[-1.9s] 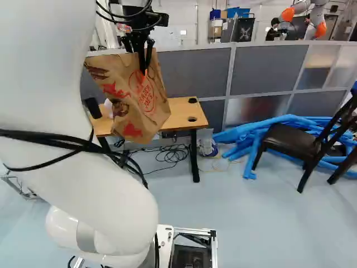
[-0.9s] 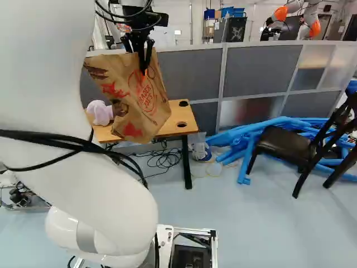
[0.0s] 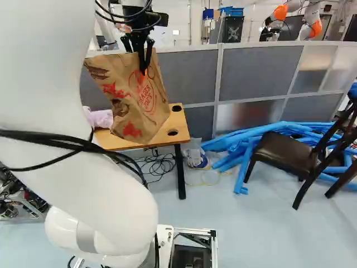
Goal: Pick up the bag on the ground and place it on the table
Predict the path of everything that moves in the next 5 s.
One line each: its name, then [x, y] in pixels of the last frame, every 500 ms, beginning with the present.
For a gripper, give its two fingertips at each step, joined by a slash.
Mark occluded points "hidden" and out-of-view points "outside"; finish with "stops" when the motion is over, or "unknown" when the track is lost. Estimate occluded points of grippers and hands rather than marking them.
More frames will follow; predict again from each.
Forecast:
brown Trader Joe's paper bag: [131, 94] [131, 94] [131, 94] [131, 94] [131, 94] [132, 94] [133, 93] [136, 99] [141, 106] [144, 110] [147, 114]
black gripper with orange fingertips: [142, 82]/[145, 81] [142, 82]/[145, 81] [142, 82]/[145, 81] [142, 82]/[145, 81] [142, 82]/[145, 81] [143, 82]/[146, 81] [143, 81]/[146, 80] [146, 87]/[149, 86] [149, 94]/[152, 93] [151, 98]/[154, 97] [154, 102]/[156, 101]

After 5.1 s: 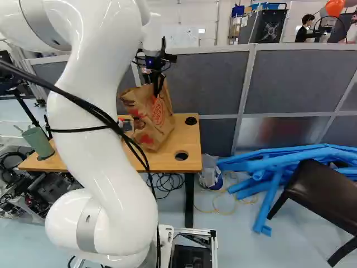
black gripper with orange fingertips: [155, 103]/[157, 102] [158, 106]/[160, 105] [158, 105]/[161, 105] [155, 104]/[163, 105] [145, 97]/[169, 103] [144, 93]/[168, 99] [143, 90]/[168, 95] [142, 86]/[167, 92] [141, 84]/[166, 89] stops

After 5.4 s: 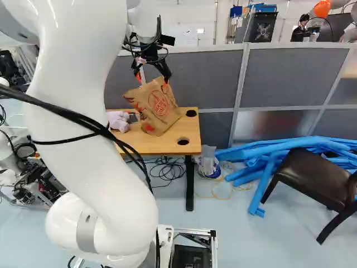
black gripper with orange fingertips: [140, 82]/[166, 87] [140, 82]/[166, 87] [140, 82]/[166, 87] [140, 82]/[166, 87] [142, 83]/[168, 89] [143, 88]/[170, 93] [144, 94]/[173, 99] [144, 101]/[175, 105] [142, 106]/[177, 109] [139, 112]/[177, 114] [135, 117]/[176, 119]

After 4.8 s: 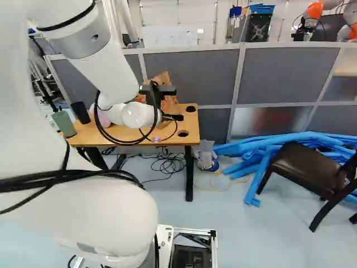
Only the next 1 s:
black gripper with orange fingertips: [137, 115]/[176, 117] [133, 121]/[175, 122] [130, 125]/[174, 126]

